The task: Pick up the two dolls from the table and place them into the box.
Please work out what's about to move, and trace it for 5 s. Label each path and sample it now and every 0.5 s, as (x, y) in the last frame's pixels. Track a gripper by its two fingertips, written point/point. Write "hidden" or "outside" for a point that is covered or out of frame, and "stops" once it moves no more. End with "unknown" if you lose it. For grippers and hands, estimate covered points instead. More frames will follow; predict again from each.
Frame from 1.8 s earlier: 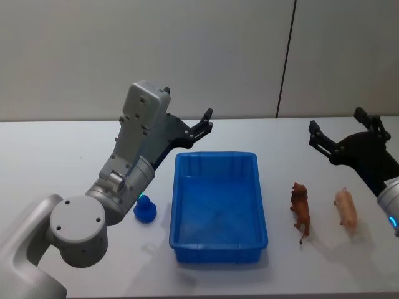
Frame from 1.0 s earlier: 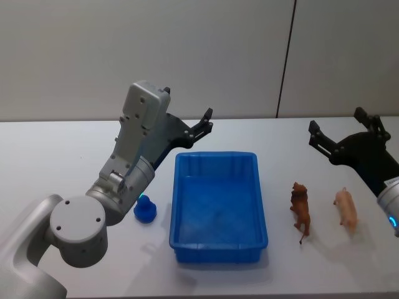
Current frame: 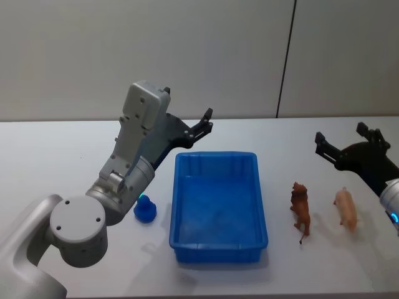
pink toy pig: (346, 210) (346, 210) (346, 210) (346, 210) (344, 207) (334, 191) (324, 176) (306, 160) (266, 152) (206, 212) (194, 227)
robot's right gripper: (321, 138)/(360, 128) (332, 162)/(370, 155) (340, 185)/(377, 180) (336, 201)/(372, 198) (330, 209)/(357, 208) (331, 209)/(344, 209) (325, 188)/(337, 186) (302, 168)/(315, 165) (263, 161)/(274, 155) (207, 167)/(226, 152) (196, 170)/(223, 148)

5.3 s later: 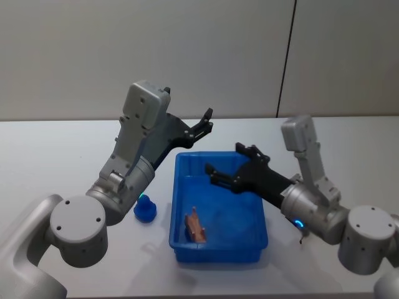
brown toy lion: (300, 209) (300, 209) (300, 209) (300, 209) (299, 206) (294, 198) (290, 191) (280, 176) (242, 185) (210, 203) (204, 207)
robot's right gripper: (209, 167)/(238, 148) (246, 166)/(279, 151) (280, 182)/(315, 172) (287, 201)/(322, 194) (283, 213)/(318, 206) (284, 217)/(309, 212) (289, 207)/(300, 205) (278, 183)/(290, 179) (246, 164)/(260, 157) (216, 167)/(243, 150) (234, 169)/(267, 153)

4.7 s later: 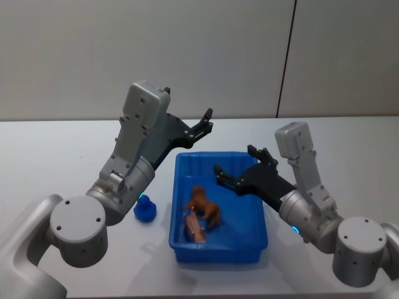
blue pawn-shaped toy: (145, 209) (145, 209) (145, 209) (145, 209) (145, 209) (145, 209) (145, 209) (145, 209) (145, 209) (145, 208) (144, 197)
robot's left gripper: (166, 91)/(206, 111) (166, 91)/(206, 111) (163, 94)/(203, 114) (145, 115)/(184, 132) (132, 145)/(169, 160) (125, 168)/(159, 183) (123, 178)/(156, 193) (123, 185)/(154, 200) (127, 193)/(152, 205) (137, 194)/(148, 200) (139, 191)/(147, 195)
robot's right gripper: (219, 168)/(250, 150) (250, 170)/(284, 156) (284, 176)/(321, 167) (296, 179)/(334, 170) (299, 180)/(337, 172) stops

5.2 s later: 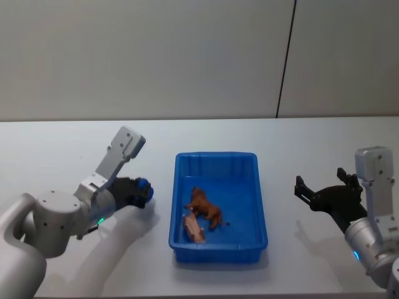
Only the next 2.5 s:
blue pawn-shaped toy: (143, 191) (149, 152) (168, 126) (190, 135) (210, 164) (229, 192)
robot's left gripper: (138, 180)/(144, 184) (141, 141)/(145, 144) (164, 113)/(168, 116) (195, 104)/(204, 112) (208, 96)/(228, 117) (189, 86)/(219, 111)

